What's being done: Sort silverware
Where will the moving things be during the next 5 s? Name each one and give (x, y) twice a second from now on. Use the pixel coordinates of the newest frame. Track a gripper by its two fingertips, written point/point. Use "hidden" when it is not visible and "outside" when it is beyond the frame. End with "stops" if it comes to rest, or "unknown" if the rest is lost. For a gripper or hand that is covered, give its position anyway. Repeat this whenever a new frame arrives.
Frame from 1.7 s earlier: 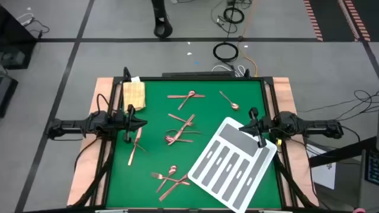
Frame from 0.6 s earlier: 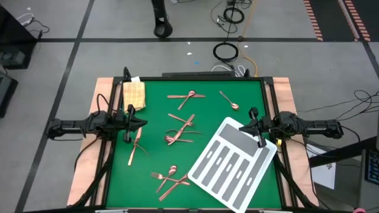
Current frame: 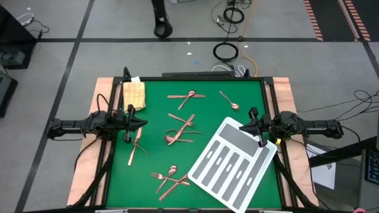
robot's left gripper: (148, 123)/(148, 124) (146, 122)/(146, 122) (144, 119)/(144, 119) (123, 101)/(122, 101) (152, 108)/(152, 108) (166, 142)/(165, 145) (156, 136)/(156, 140) (144, 145)/(144, 148) (139, 144)/(139, 147) stops
robot's right gripper: (239, 128)/(239, 128) (239, 123)/(239, 123) (240, 113)/(240, 113) (241, 112)/(241, 112) (241, 111)/(241, 111) (241, 112)/(241, 110) (241, 113)/(240, 110) stops

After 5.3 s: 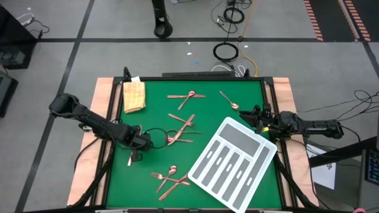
copper fork: hidden hidden (162, 135) (184, 137) (203, 143) (209, 154) stops
robot's left gripper: (141, 147)/(142, 147) (148, 141)/(148, 141) (168, 121)/(168, 121) (194, 121)/(194, 121) (212, 137)/(212, 137) (215, 152)/(215, 152) (211, 152)/(212, 152) (212, 150)/(213, 152) (203, 135)/(204, 138) (187, 138)/(187, 141) (183, 139)/(183, 142)

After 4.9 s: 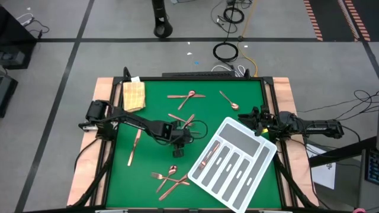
robot's left gripper: (184, 139)/(185, 143) (180, 136)/(180, 140) (180, 139)/(180, 140) (204, 135)/(204, 135) (214, 142)/(214, 142) (225, 152)/(226, 152) (231, 160)/(231, 160) (232, 162)/(233, 162) (230, 162)/(230, 163) (230, 165)/(230, 165) (229, 167)/(230, 167)

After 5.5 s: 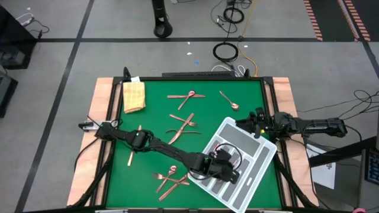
robot's left gripper: (233, 164)/(236, 167) (202, 154)/(205, 157) (176, 145)/(179, 148) (154, 138)/(156, 142) (137, 134)/(138, 138) (134, 131)/(135, 134) (128, 122)/(129, 126) (127, 114)/(128, 117) (125, 101)/(127, 103) stops
robot's right gripper: (236, 125)/(235, 123) (238, 129)/(237, 125) (228, 127)/(227, 121) (189, 127)/(190, 121) (180, 118)/(181, 112) (180, 118)/(182, 113) (189, 76)/(192, 72) (221, 88)/(224, 83) (228, 96)/(231, 93) (228, 100)/(231, 97) (228, 102)/(231, 99)

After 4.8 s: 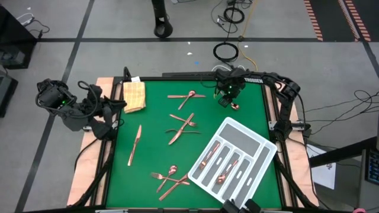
small copper spoon: (230, 102) (230, 102) (230, 102) (230, 102) (230, 102) (230, 102) (228, 101) (228, 101) (232, 98) (237, 95) (230, 102)
robot's left gripper: (127, 103)/(129, 105) (127, 103)/(129, 105) (127, 103)/(129, 105) (126, 100)/(128, 102) (126, 100)/(128, 102) (126, 99)/(128, 101) (126, 99)/(128, 101) (126, 99)/(128, 101) (126, 99)/(128, 101) (127, 101)/(129, 103) (148, 109)/(149, 111)
robot's right gripper: (228, 102)/(231, 99) (232, 103)/(233, 101) (232, 105)/(235, 102) (232, 109)/(239, 107) (231, 107)/(238, 105) (231, 110)/(238, 109) (230, 109)/(236, 108) (233, 109)/(233, 109) (232, 99)/(232, 99) (238, 106)/(238, 106) (224, 129)/(224, 129)

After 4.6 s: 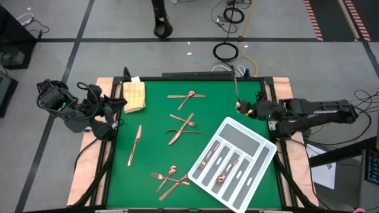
small copper spoon: (237, 95) (228, 104) (218, 114) (216, 116) (216, 117) (216, 116) (216, 116) (217, 115) (219, 114) stops
robot's left gripper: (128, 101)/(129, 103) (159, 116)/(160, 118) (196, 124)/(197, 126) (211, 129)/(211, 131) (217, 126)/(218, 128) (217, 127)/(217, 129) (214, 124)/(215, 126) (215, 123)/(216, 125) stops
robot's right gripper: (236, 110)/(236, 110) (222, 131)/(222, 131) (216, 129)/(216, 129) (216, 130)/(216, 130) (216, 130)/(216, 130) (216, 130)/(216, 130) (216, 129)/(216, 129) (216, 128)/(216, 128) (220, 123)/(220, 123) (219, 124)/(219, 124) (217, 125)/(217, 125)

